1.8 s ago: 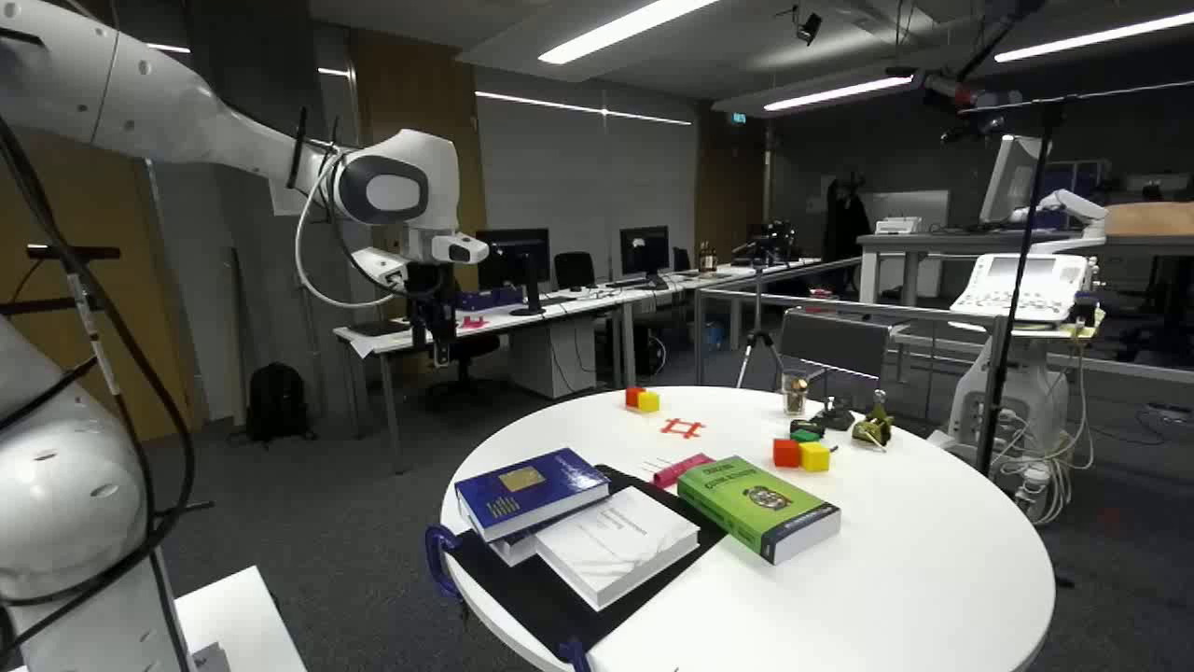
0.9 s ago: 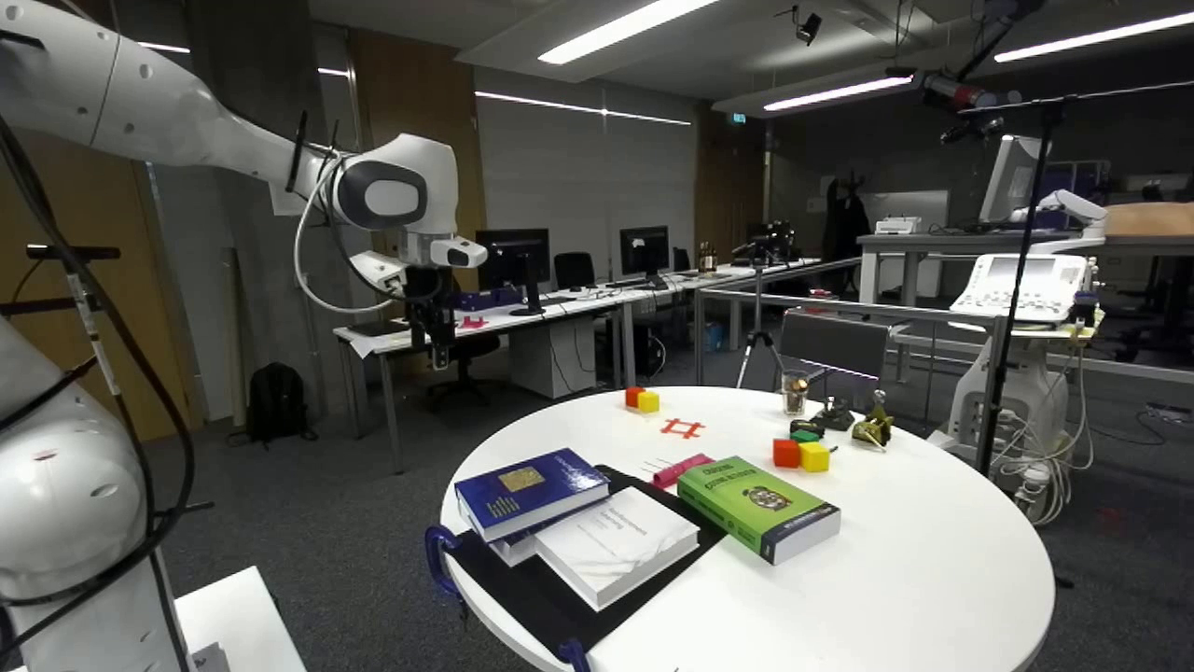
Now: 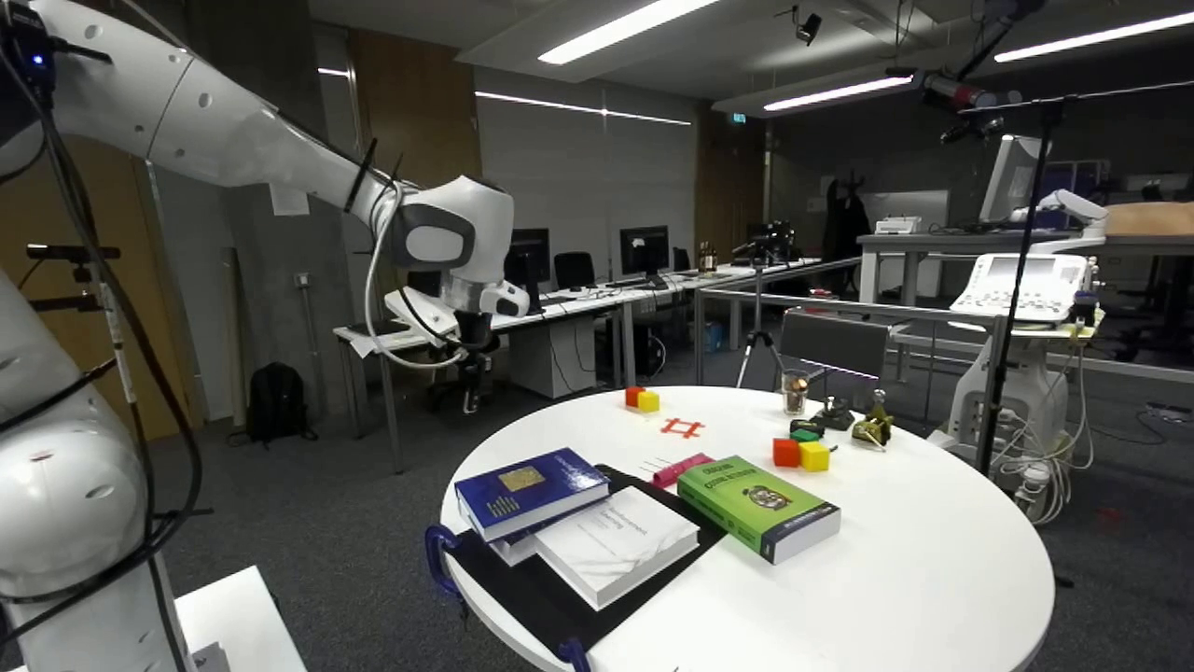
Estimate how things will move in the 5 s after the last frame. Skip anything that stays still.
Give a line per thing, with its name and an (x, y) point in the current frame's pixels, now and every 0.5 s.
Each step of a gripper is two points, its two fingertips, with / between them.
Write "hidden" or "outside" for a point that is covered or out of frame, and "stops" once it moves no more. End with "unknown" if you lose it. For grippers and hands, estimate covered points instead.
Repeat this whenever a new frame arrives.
gripper: (472, 412)/(442, 386) (523, 419)/(485, 399) (554, 413)/(507, 399) (551, 412)/(498, 391) (576, 404)/(523, 389) (576, 403)/(524, 388) (583, 403)/(530, 390) (603, 395)/(551, 390) (625, 407)/(575, 403) (637, 412)/(592, 417) (637, 404)/(595, 411)

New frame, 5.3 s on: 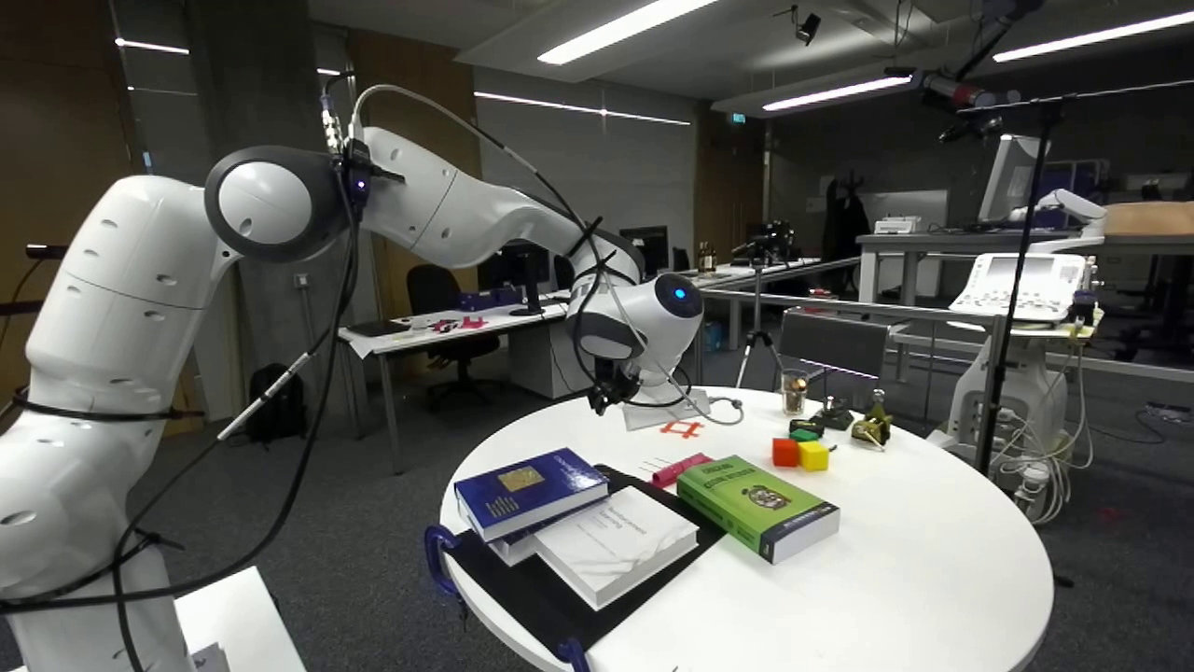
gripper: (644, 406)/(601, 415) (647, 403)/(604, 413) (642, 439)/(599, 453) (639, 462)/(596, 477) (617, 478)/(573, 491) (597, 486)/(554, 498) (598, 486)/(555, 499) (608, 493)/(565, 506) (605, 495)/(562, 508) (599, 502)/(556, 515) (594, 493)/(553, 507)

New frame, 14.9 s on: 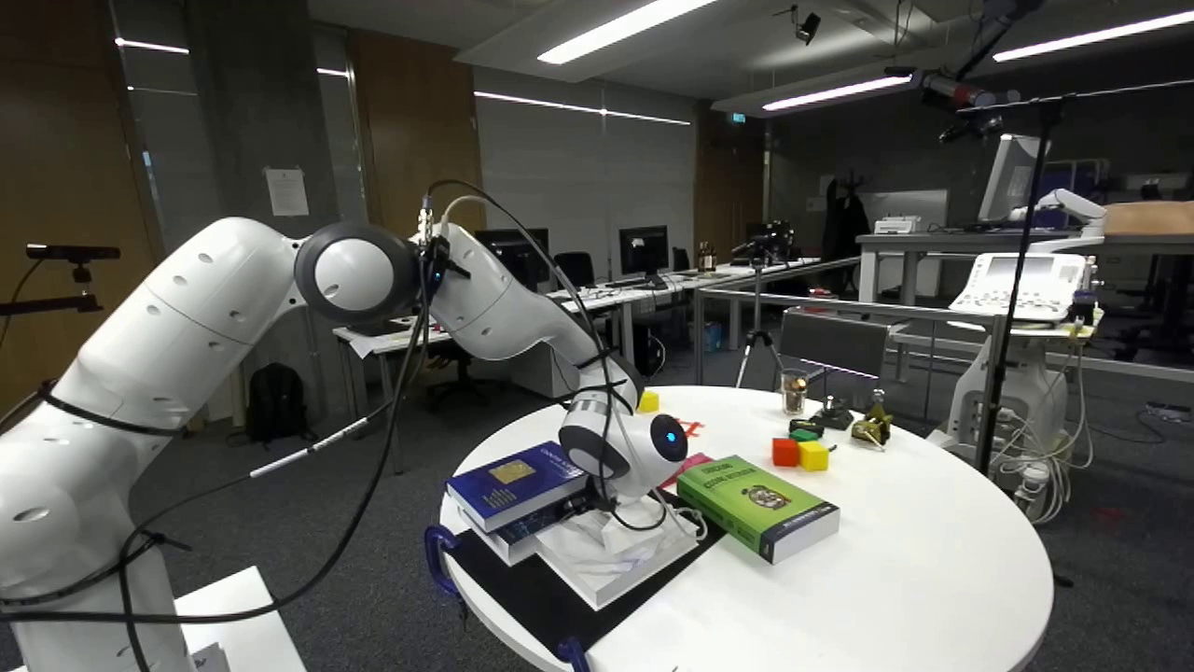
blue book with gold emblem: (520, 485) (520, 485) (517, 483) (512, 482) (507, 480) (502, 479) (497, 477) (491, 476) (485, 475) stops
dark navy book with white pages: (532, 519) (531, 519) (528, 517) (523, 515) (519, 513) (514, 511) (509, 509) (503, 507) (497, 505) stops
gripper: (598, 506)/(560, 521) (593, 506)/(556, 521) (582, 511)/(546, 526) (580, 510)/(545, 525) (570, 505)/(536, 520) (565, 502)/(532, 518) (561, 501)/(527, 517) (553, 499)/(520, 514) (547, 497)/(515, 513) (540, 501)/(508, 517) (537, 501)/(505, 518)

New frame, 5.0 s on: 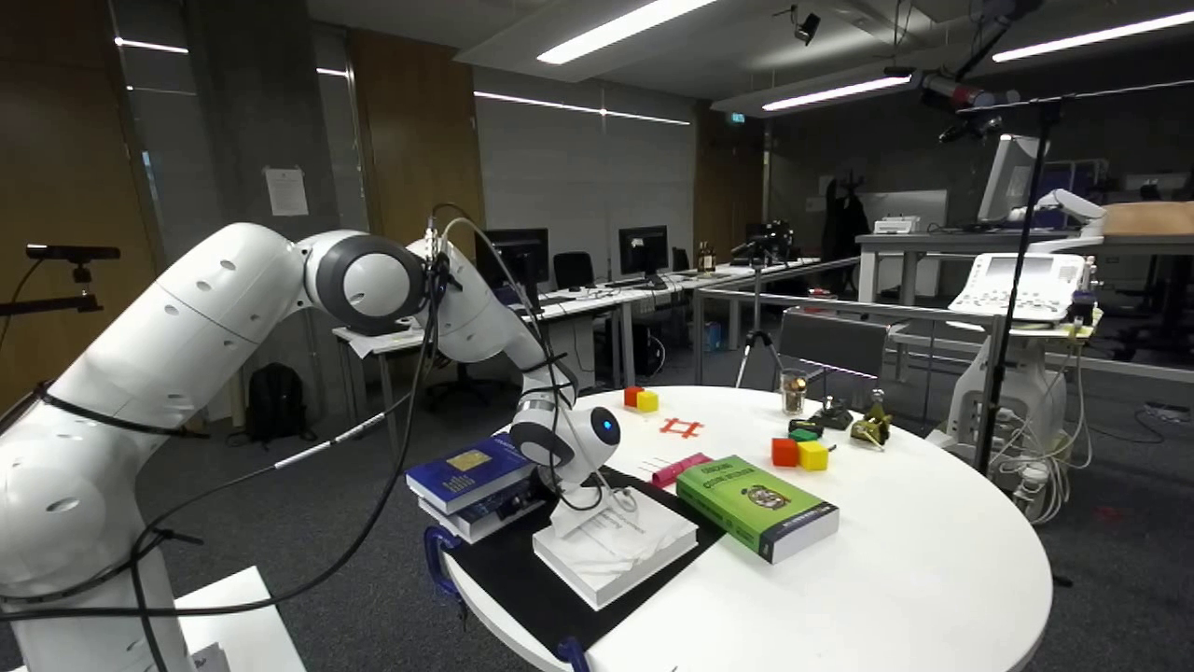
gripper: (537, 501)/(505, 518) (527, 494)/(497, 511) (525, 490)/(495, 508) (537, 477)/(510, 499) (560, 450)/(535, 476) (601, 441)/(572, 469) (622, 453)/(589, 478) (647, 466)/(610, 491) (649, 487)/(610, 509) (660, 497)/(622, 521) (676, 525)/(637, 552)

